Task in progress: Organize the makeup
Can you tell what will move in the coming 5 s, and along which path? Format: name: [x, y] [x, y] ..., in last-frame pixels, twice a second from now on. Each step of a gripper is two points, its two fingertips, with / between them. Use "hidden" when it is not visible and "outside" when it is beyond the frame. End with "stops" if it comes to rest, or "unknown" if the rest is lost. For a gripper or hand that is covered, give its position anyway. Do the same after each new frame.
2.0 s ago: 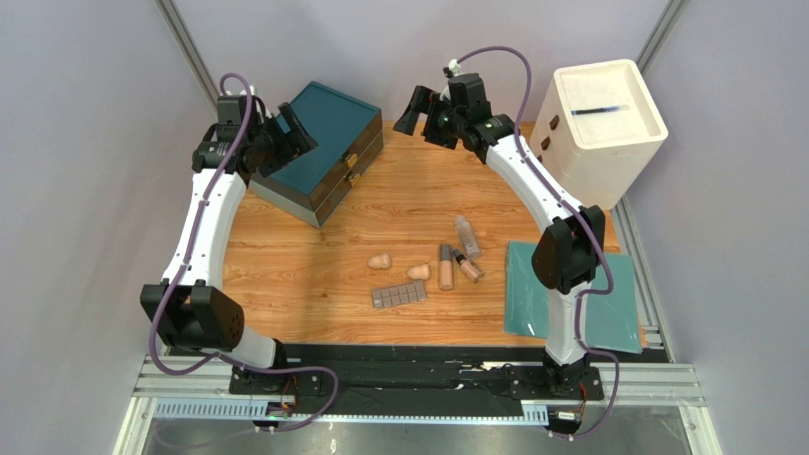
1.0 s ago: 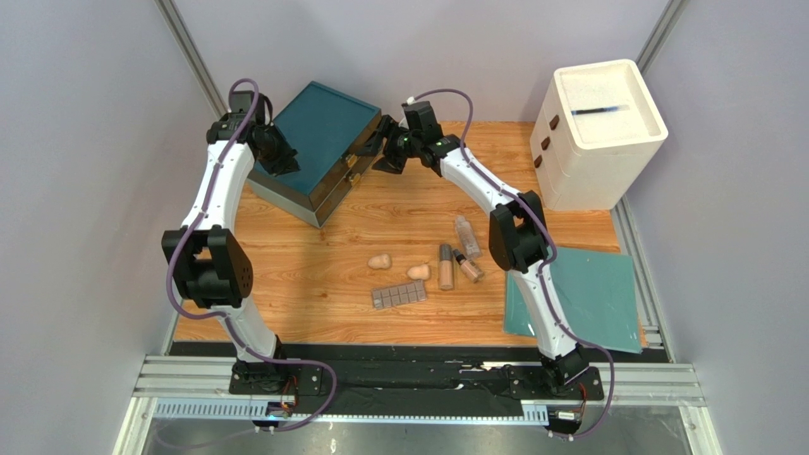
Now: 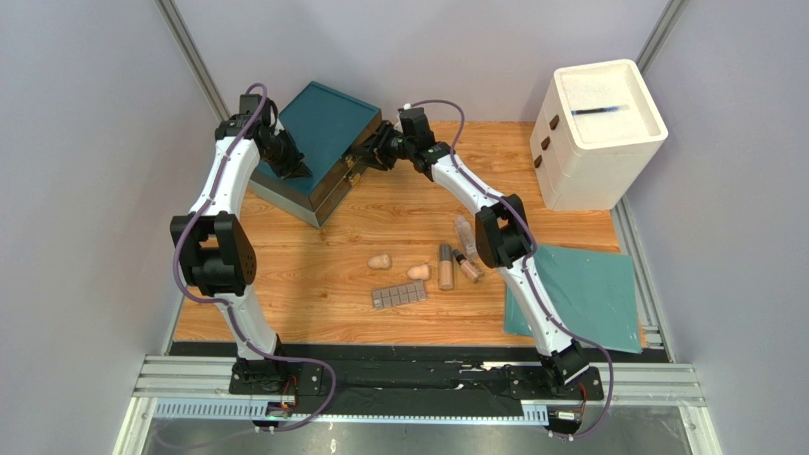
upper transparent drawer: [319, 149] [323, 151] [337, 161] [349, 168] [357, 174] [363, 177] stops
clear bottle: [466, 236] [466, 236] [466, 236] [466, 236] [466, 236] [466, 236] [466, 236] [468, 234] [461, 198] [414, 156] [369, 163]
robot's right gripper: [353, 154]/[359, 161] [360, 160]/[362, 161] [383, 174]/[385, 175] [393, 183]/[395, 184] [400, 187]/[415, 188] [424, 207]/[446, 205] [458, 234]/[481, 233] [464, 236]/[474, 236] [453, 189]/[465, 190] [396, 136]/[406, 139] [364, 161]/[377, 165]

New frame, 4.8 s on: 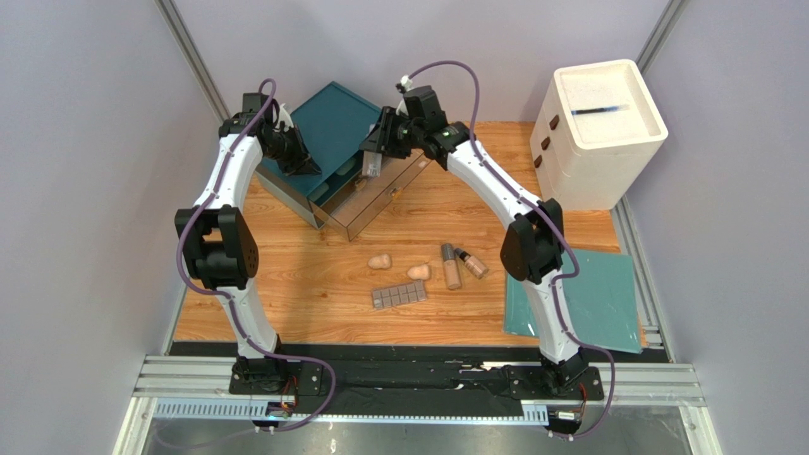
clear bottle: [373, 157] [363, 173] [373, 177] stops
foundation bottle with black cap: [471, 263] [471, 263] [470, 265] [469, 265] [473, 264] hidden hidden hidden [354, 192] [333, 199] [331, 199]
robot's right gripper: [367, 147]/[376, 150] [358, 159]/[383, 167] [389, 160]/[417, 160] [452, 256]/[481, 250] [463, 278]/[489, 272] [485, 266]/[495, 265] [457, 176]/[468, 177] [389, 163]/[399, 163] [356, 193]/[367, 194] [347, 188]/[367, 191] [405, 206]/[432, 203]

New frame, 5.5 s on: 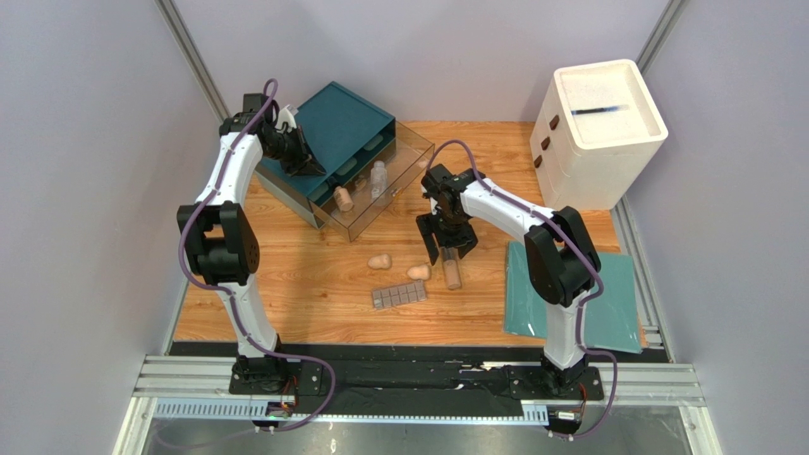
upper transparent drawer: [364, 177] [364, 177] [364, 177] [364, 177] [364, 177] [364, 177] [364, 177] [364, 177] [352, 169] [334, 156] [329, 152]
foundation bottle with black cap: [341, 195] [358, 189] [360, 187] [360, 187] [360, 187] [352, 192] [343, 197] [347, 196] [342, 186] hidden hidden
foundation tube with grey cap: [451, 267] [450, 269] [451, 246] [426, 187] [389, 163] [367, 163] [362, 162] [363, 162] [353, 157] hidden hidden
robot's right gripper: [433, 264]/[459, 258] [444, 269]/[451, 267] [453, 256]/[461, 255] [427, 183]/[436, 183] [378, 151]/[385, 153] [370, 148]/[389, 157] [410, 152]/[410, 153] [414, 196]/[415, 196] [390, 178]/[390, 178] [366, 162]/[366, 162] [361, 179]/[365, 185]

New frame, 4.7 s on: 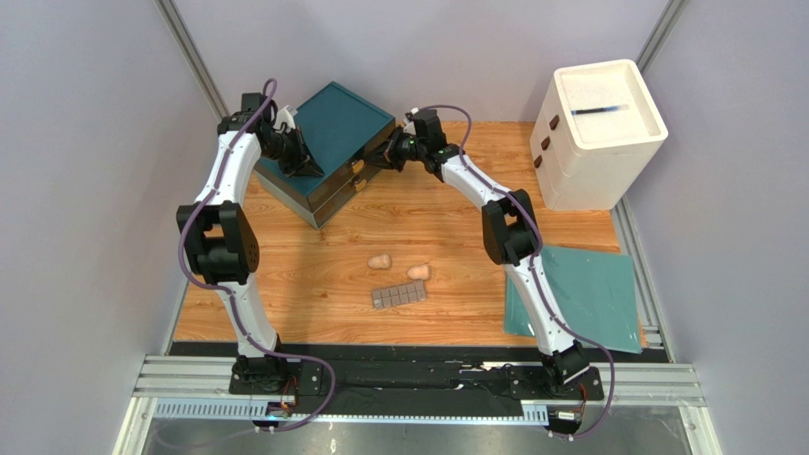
lower transparent drawer: [331, 168] [331, 168] [331, 168] [332, 169] [336, 172] [360, 191] [372, 198] stops
beige makeup sponge: [418, 272] [418, 272] [418, 272] [418, 272] [418, 272] [418, 272] [418, 272] [418, 272] [422, 270] [418, 245] [373, 214]
robot's right gripper: [362, 161]/[363, 161] [355, 190]/[364, 201] [359, 178]/[368, 190] [363, 183]/[372, 194] [366, 186]/[373, 193] [396, 209]/[406, 214] [408, 209]/[428, 213] [407, 270]/[431, 259] [419, 275]/[427, 271] [417, 248]/[418, 248] [362, 200]/[385, 197]

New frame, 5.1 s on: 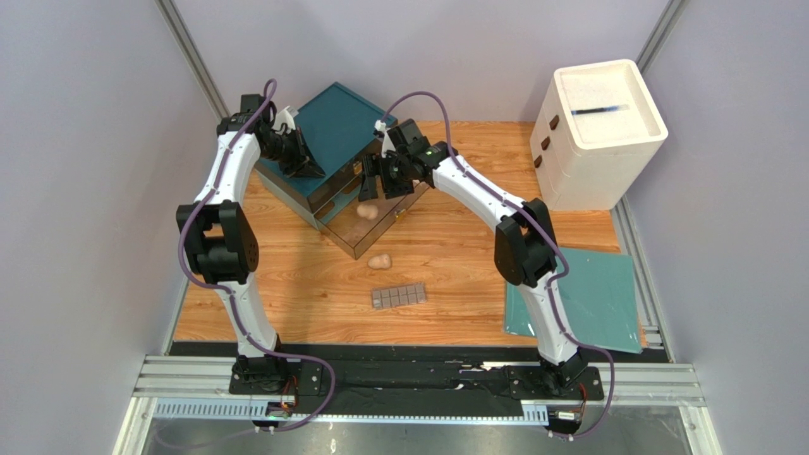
beige makeup sponge: [367, 210] [343, 195] hidden [379, 168] [399, 163] hidden hidden [402, 166] stops
beige makeup sponge: [379, 262] [379, 262] [379, 262] [381, 259] [386, 250] [361, 202] [347, 232] [356, 235] stops
robot's right gripper: [361, 200]/[385, 197] [375, 220]/[399, 214] [371, 258]/[393, 248] [382, 263]/[387, 261] [391, 252]/[392, 252] [358, 196]/[378, 187] [373, 222]/[397, 209] [407, 273]/[419, 247] [395, 299]/[396, 269] stops

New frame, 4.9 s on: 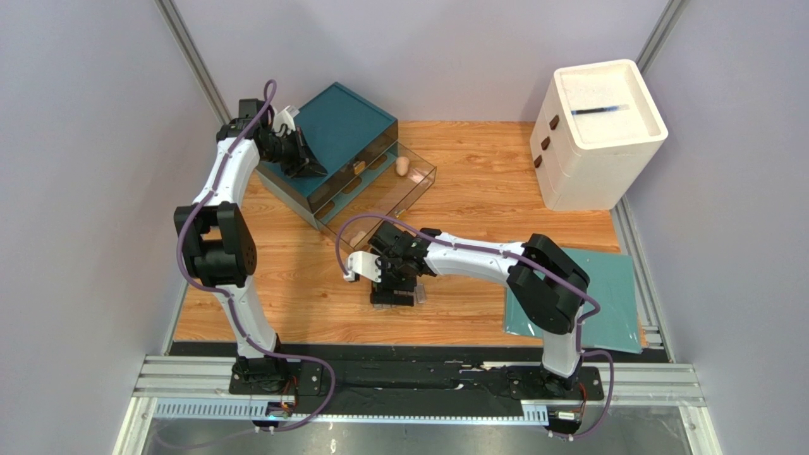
eyeshadow palette: [398, 296] [398, 296] [397, 294] [416, 273] [394, 213] [372, 193] [373, 201] [369, 211] [368, 211] [367, 211] [363, 207]
robot's right gripper: [398, 305]/[397, 274] [400, 318]/[399, 283] [391, 301]/[392, 287] [411, 278]/[414, 263] [386, 214]/[392, 198] [365, 192]/[370, 177] [368, 204]/[374, 189] [369, 206]/[382, 183] [409, 153]/[409, 153] [415, 225]/[415, 225] [399, 212]/[400, 212]

